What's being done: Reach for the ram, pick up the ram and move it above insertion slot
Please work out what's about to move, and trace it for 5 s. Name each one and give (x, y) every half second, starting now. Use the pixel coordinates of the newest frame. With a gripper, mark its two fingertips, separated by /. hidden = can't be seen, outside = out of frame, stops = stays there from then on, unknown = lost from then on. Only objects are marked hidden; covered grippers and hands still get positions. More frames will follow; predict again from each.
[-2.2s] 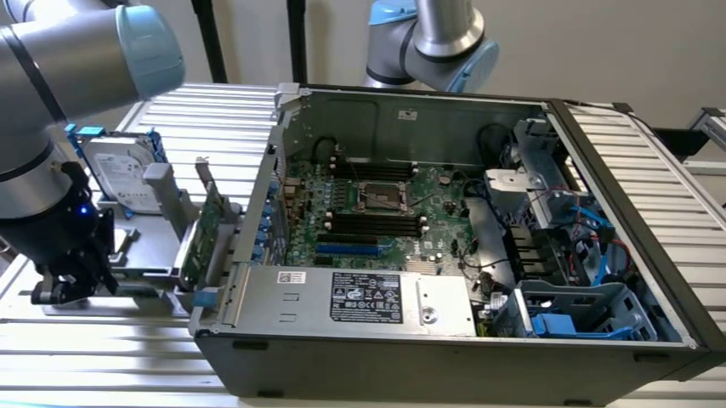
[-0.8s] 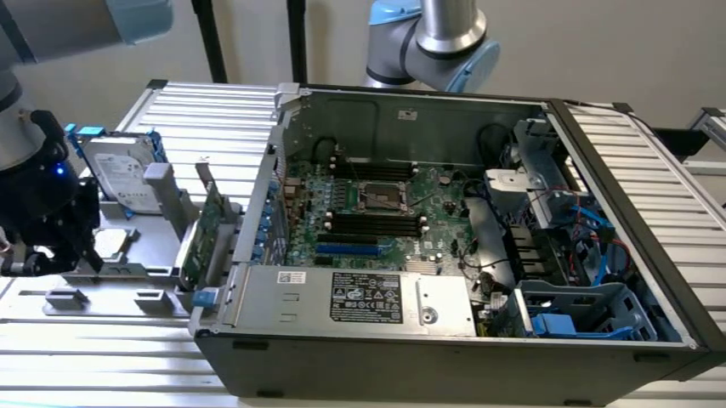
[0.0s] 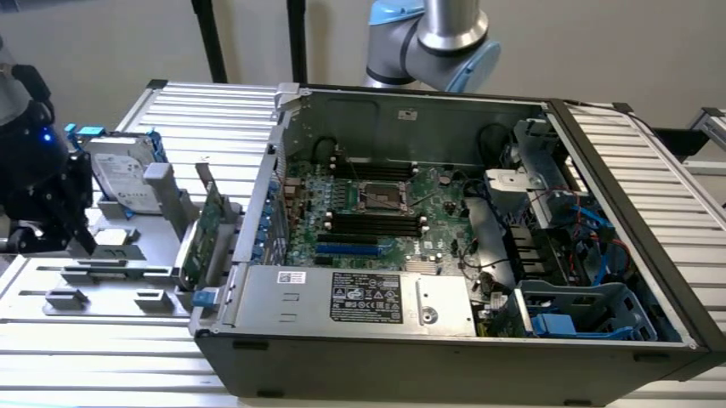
green RAM stick: (81, 252) (81, 240) (83, 227) (89, 213) (104, 195) (125, 184) (150, 177) (175, 172) (200, 170) (226, 170) (254, 169)
gripper: (88, 250)/(87, 252) (88, 236)/(86, 239) (92, 222)/(91, 224) (105, 206)/(103, 208) (120, 189)/(119, 191) (143, 177)/(141, 180) (168, 169)/(167, 172) (195, 165)/(194, 167) (220, 164)/(219, 166) (245, 163)/(244, 166) (270, 163)/(269, 166)

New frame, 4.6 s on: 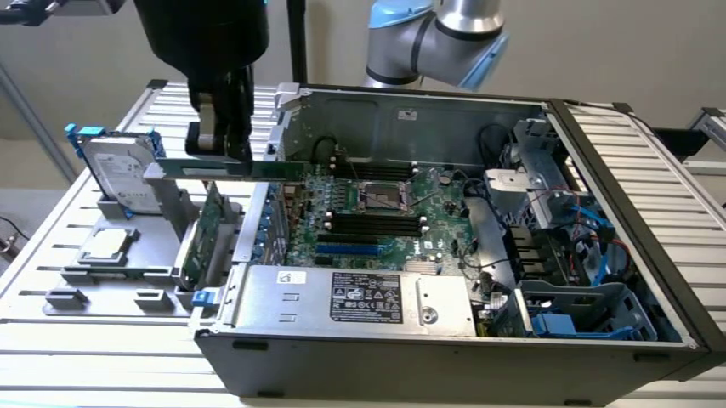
green RAM stick: (231, 170) (259, 169) (282, 167) (298, 161) (312, 151) (324, 143) (337, 134) (349, 134) (360, 135) (372, 136) (374, 137)
gripper: (250, 163)/(249, 166) (275, 163)/(274, 166) (299, 162)/(299, 164) (316, 155)/(316, 158) (328, 146)/(328, 149) (338, 138)/(338, 140) (349, 131)/(349, 133) (362, 129)/(362, 131) (374, 130)/(375, 132) (384, 132)/(385, 134) (389, 134)/(389, 136)

